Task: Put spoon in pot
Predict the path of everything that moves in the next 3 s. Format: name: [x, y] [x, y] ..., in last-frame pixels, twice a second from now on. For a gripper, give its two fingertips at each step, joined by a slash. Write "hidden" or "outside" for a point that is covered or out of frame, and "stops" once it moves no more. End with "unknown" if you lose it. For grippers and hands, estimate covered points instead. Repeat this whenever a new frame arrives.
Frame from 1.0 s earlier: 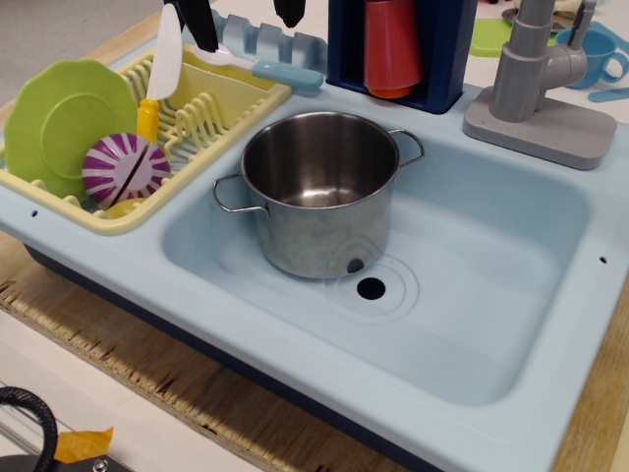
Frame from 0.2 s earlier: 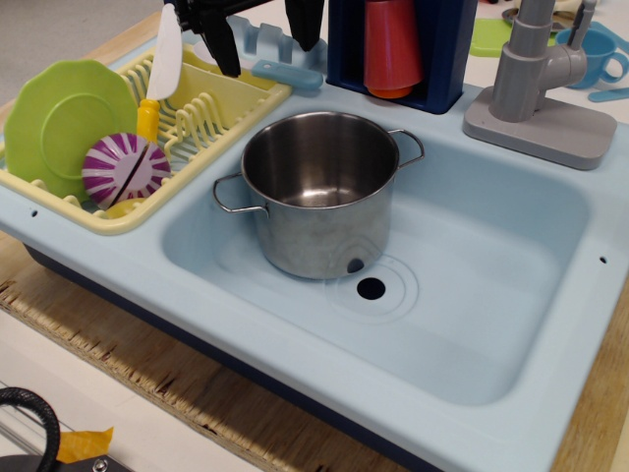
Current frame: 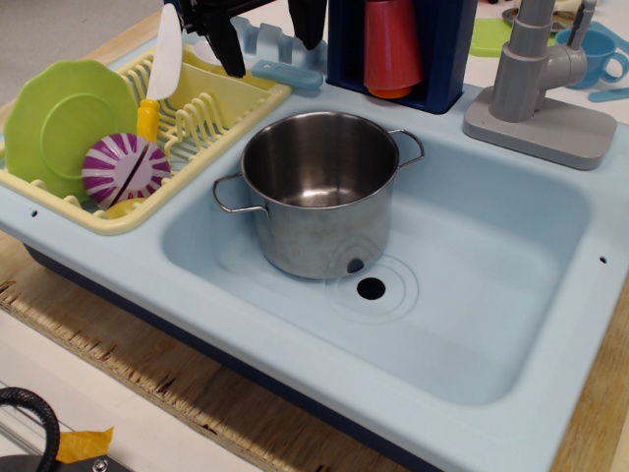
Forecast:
black gripper: [238, 77]/[312, 48] [237, 78]/[310, 52] [237, 80]/[308, 55] [240, 90]/[307, 64] [247, 101]/[296, 79] [252, 94]/[284, 79] [250, 102]/[279, 88]

